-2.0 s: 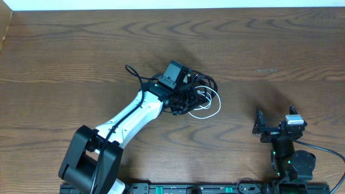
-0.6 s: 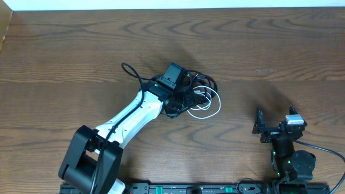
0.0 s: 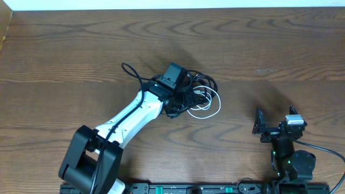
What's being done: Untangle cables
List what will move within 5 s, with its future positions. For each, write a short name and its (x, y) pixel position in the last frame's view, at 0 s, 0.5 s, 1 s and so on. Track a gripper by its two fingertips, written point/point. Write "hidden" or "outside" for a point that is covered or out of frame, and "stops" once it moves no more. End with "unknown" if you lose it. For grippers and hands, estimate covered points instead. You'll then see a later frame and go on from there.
white cable: (204, 102) (204, 102) (204, 102) (204, 102) (204, 94) (201, 77) (201, 54) (187, 62) (182, 84) (178, 105) (176, 106)
robot's left gripper: (184, 110)/(198, 102) (184, 110)/(199, 102) (187, 107)/(194, 103) (192, 103)/(193, 103) (204, 84)/(205, 84) (200, 64)/(201, 64) (191, 36)/(191, 36) (183, 35)/(183, 35) (152, 93)/(153, 93) (145, 105)/(160, 99) (171, 111)/(189, 113)

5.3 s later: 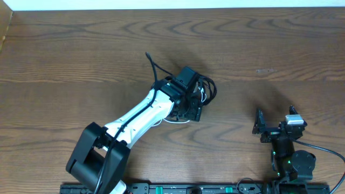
white cable: (175, 107) (175, 107) (175, 107) (176, 106) (190, 99) (204, 87) (201, 77) (202, 89) (209, 85) (210, 97) (219, 98)
black cable: (195, 88) (195, 88) (195, 88) (195, 88) (195, 90) (189, 101) (180, 120) (188, 115) stops
robot's left gripper: (182, 112)/(200, 116) (193, 102)/(209, 106) (195, 102)/(206, 103) (201, 100)/(202, 100) (209, 74)/(210, 74) (202, 52)/(203, 53) (213, 43)/(214, 43) (205, 62)/(206, 61) (216, 53)/(216, 52) (218, 63)/(218, 62) (237, 51)/(237, 50)

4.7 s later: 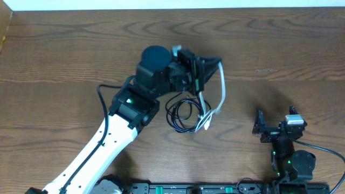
white cable: (211, 101) (224, 95) (225, 117) (220, 71) (210, 69) (201, 68) (205, 101) (216, 100) (216, 88) (199, 82) (198, 88)
robot's left gripper: (223, 57)/(223, 56) (230, 71)/(230, 70) (248, 59)/(248, 58) (213, 30)/(212, 29) (207, 51)/(207, 49) (199, 24)/(199, 23) (214, 78)/(214, 77) (226, 67)/(226, 66) (217, 43)/(217, 42) (197, 39)/(196, 38) (194, 63)/(194, 62)

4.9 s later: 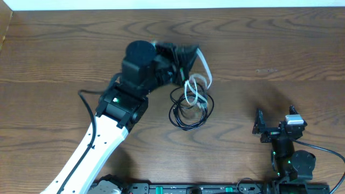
white cable: (198, 84) (198, 108) (188, 120) (185, 110) (182, 100) (184, 92) (204, 94) (210, 86) (192, 61) (153, 59) (136, 77)
robot's left gripper: (198, 49)/(197, 48) (196, 89)/(197, 88) (177, 107)/(178, 106) (179, 89)/(180, 88) (180, 52)/(180, 52) (188, 55)/(188, 53) (228, 65)/(228, 64) (226, 52)/(227, 51) (201, 30)/(202, 29) (150, 12)/(151, 12) (133, 33)/(134, 33)

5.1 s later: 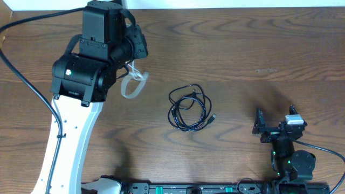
white cable: (134, 81) (128, 20) (110, 14) (90, 21) stops
robot's left gripper: (137, 34)/(138, 34) outside (32, 24)/(57, 11) (63, 33)/(89, 22) (130, 59)/(154, 52) (162, 102)/(185, 104) (184, 107)/(203, 119) (185, 109)/(202, 124) (186, 112)/(201, 126) (186, 108)/(199, 121) (186, 109)/(199, 121)

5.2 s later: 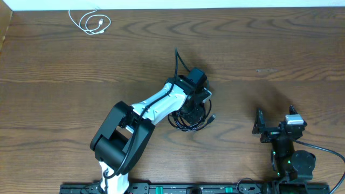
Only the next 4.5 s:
black cable: (190, 109) (192, 109) (208, 88) (200, 86) (184, 94) (182, 103) (182, 111) (180, 114) (175, 112) (178, 111)
robot's left gripper: (188, 112)/(197, 121) (193, 112)/(194, 112) (211, 76)/(212, 77) (200, 23)/(201, 22) outside (183, 33)/(184, 32) (121, 54)/(122, 53) (106, 56)/(107, 55) (153, 42)/(154, 42) (168, 55)/(185, 56)

